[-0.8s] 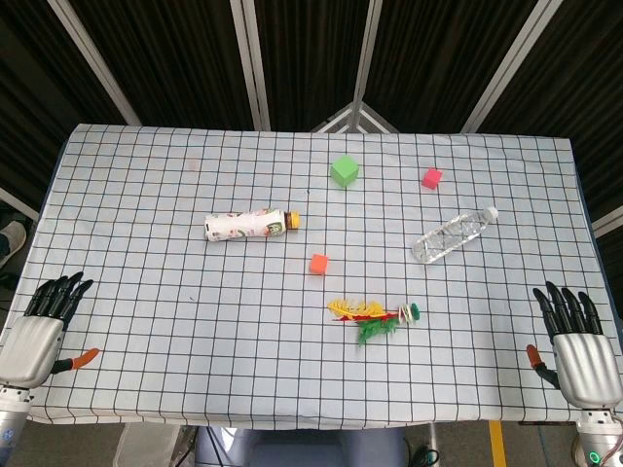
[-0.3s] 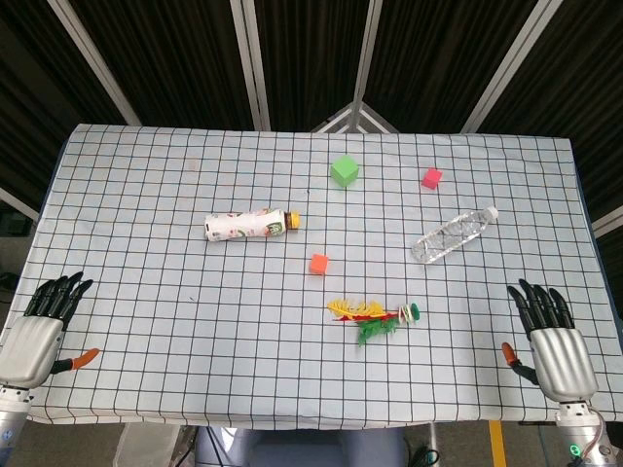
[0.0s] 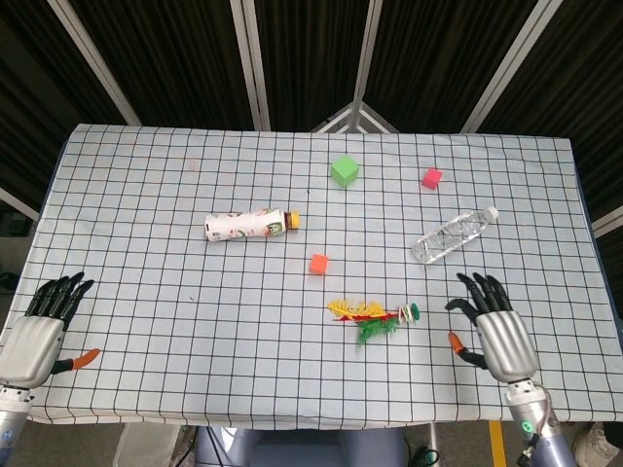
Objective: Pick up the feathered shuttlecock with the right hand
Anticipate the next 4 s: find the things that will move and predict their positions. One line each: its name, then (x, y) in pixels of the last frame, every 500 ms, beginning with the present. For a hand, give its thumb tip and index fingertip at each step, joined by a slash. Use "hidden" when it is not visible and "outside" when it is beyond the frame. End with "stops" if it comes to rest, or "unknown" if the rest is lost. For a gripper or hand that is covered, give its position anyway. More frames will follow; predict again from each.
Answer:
colorful feathered shuttlecock: (375, 318) (375, 318) (375, 318) (375, 318) (375, 318) (375, 318) (375, 316) (389, 308) (411, 297)
right robot hand: (451, 334)/(446, 307) (394, 330)/(390, 306) (353, 329)/(349, 310) (340, 329)/(337, 313) (339, 324)/(336, 309) (340, 321)/(339, 310) (343, 317)/(342, 312) (372, 304)/(372, 299) (413, 286)/(415, 281)

